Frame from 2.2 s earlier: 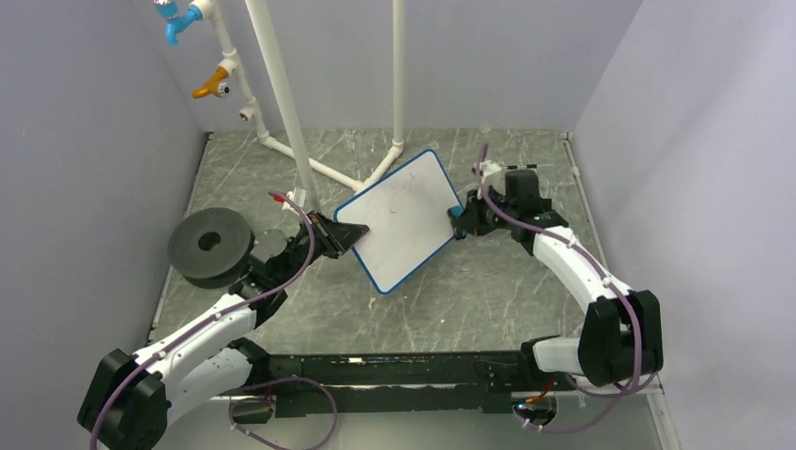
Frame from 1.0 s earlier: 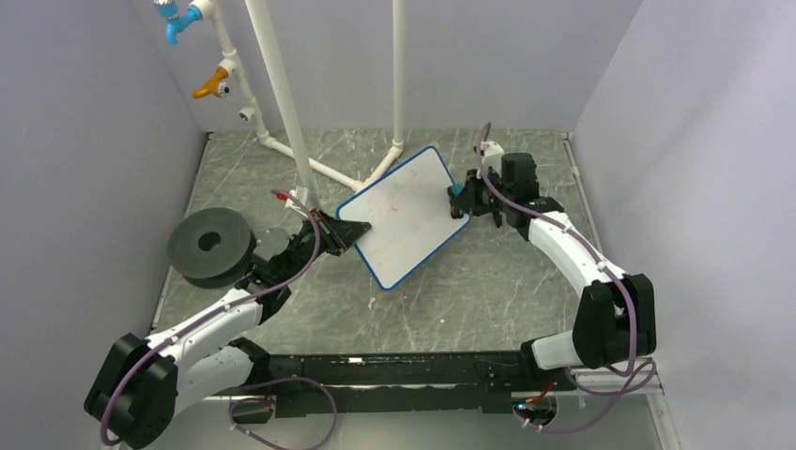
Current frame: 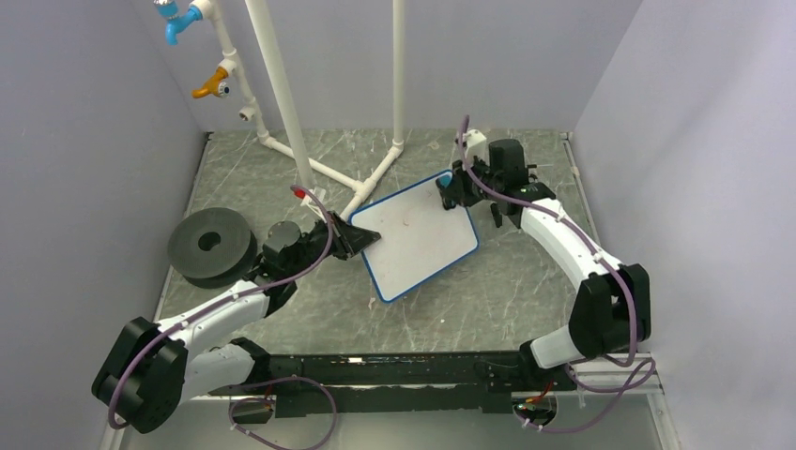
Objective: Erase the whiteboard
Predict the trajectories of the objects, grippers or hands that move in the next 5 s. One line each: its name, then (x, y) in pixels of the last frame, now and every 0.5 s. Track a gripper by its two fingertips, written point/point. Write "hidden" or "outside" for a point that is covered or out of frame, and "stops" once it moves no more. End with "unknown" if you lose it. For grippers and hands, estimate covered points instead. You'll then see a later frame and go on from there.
blue and black eraser: (445, 191) (434, 196) (408, 216) (403, 209) (426, 210) (414, 239) (411, 237) (430, 237) (489, 224) (482, 266) (478, 273)
robot's right gripper: (444, 192)/(446, 191) (423, 190)/(425, 188) (408, 221)/(409, 219) (401, 212)/(403, 210) (428, 211)/(429, 210) (419, 235)/(421, 234) (397, 255)/(397, 253) (419, 252)/(420, 250) (493, 223)/(495, 221) (479, 283)/(486, 272) (475, 295)/(484, 272)

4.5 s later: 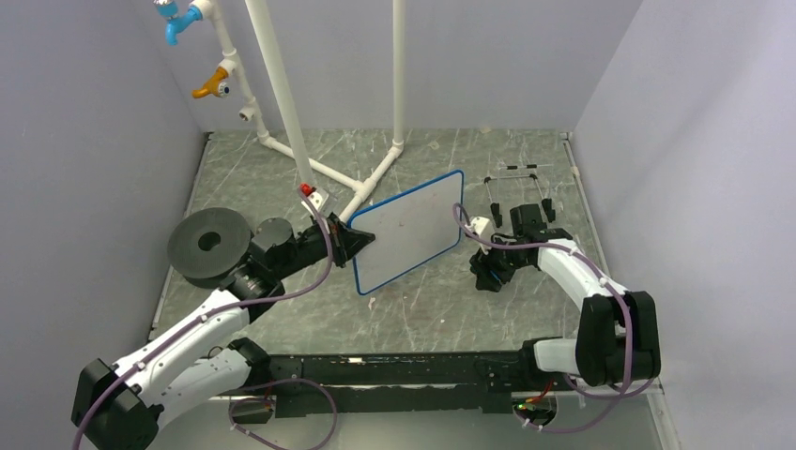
blue-framed whiteboard: (409, 230) (409, 234) (413, 243) (421, 250) (437, 243) (450, 235) (475, 207) (521, 158) (526, 161) (525, 170) (525, 172)
robot's left gripper: (372, 234)/(373, 234) (371, 237)/(371, 237) (377, 245)/(378, 245) (380, 251)/(380, 251) (396, 235)/(397, 235) (410, 231)/(410, 232) (436, 202)/(436, 203) (482, 153)/(482, 153) (492, 159)/(492, 160) (495, 163)/(496, 163) (497, 166)/(498, 167)
robot's right gripper: (478, 286)/(486, 271) (475, 296)/(484, 272) (472, 297)/(480, 272) (475, 279)/(483, 251) (456, 235)/(453, 193) (447, 226)/(446, 215) (497, 168)/(523, 127) (511, 194)/(542, 163) (519, 192)/(552, 166) stops

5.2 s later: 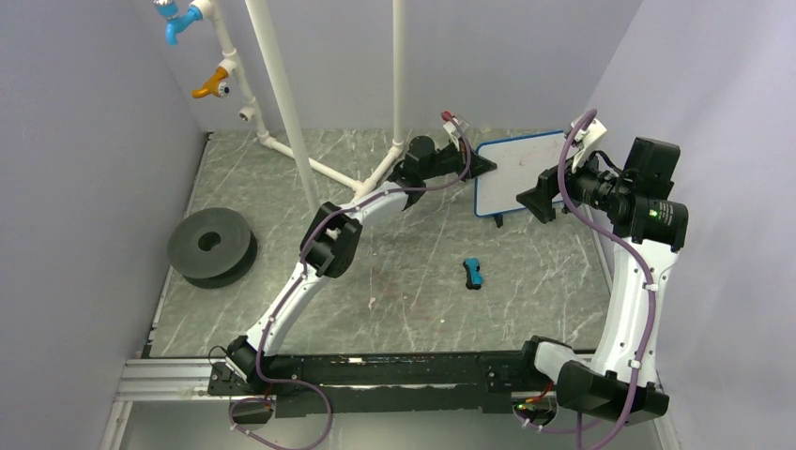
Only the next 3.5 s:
robot's left gripper: (495, 166)/(495, 166) (491, 168)/(493, 171) (477, 169)/(491, 181) (446, 171)/(468, 186) (416, 199)/(442, 227) (299, 212)/(336, 234) (265, 241)/(305, 251) (257, 232)/(297, 233)
robot's right gripper: (519, 195)/(549, 171) (518, 199)/(548, 175) (516, 206)/(547, 182) (524, 211)/(561, 196) (543, 202)/(587, 201) (540, 206)/(581, 208) (531, 209)/(571, 209) (534, 206)/(574, 207)

